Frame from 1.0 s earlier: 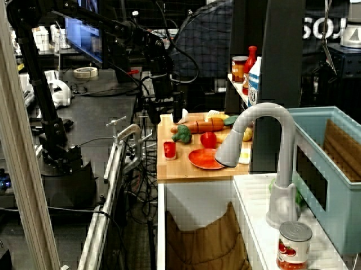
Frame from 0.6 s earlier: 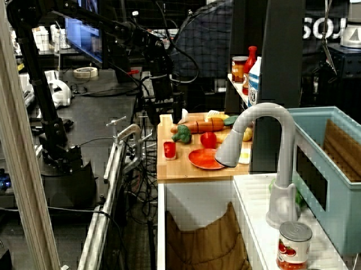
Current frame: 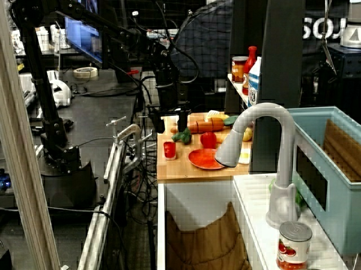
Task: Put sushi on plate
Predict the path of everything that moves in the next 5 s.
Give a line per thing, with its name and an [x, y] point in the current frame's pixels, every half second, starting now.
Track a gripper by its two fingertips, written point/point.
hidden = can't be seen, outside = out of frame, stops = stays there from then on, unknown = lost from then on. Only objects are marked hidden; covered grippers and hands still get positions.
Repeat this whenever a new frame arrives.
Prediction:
black robot gripper: [161, 133]/[182, 132] [163, 137]/[184, 136] [164, 139]/[185, 138] [161, 141]/[181, 140] [157, 143]/[177, 143] [155, 144]/[176, 143] [156, 144]/[177, 143] [158, 146]/[178, 143] [159, 148]/[180, 146] [161, 151]/[180, 149] [162, 151]/[180, 149]

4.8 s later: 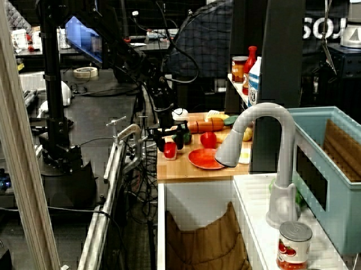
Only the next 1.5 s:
red and white sushi: [170, 150] [172, 149] [181, 148] [191, 148]
black robot gripper: [162, 152]/[179, 150] [164, 151]/[182, 149] [173, 150]/[191, 148] [182, 149]/[200, 147]

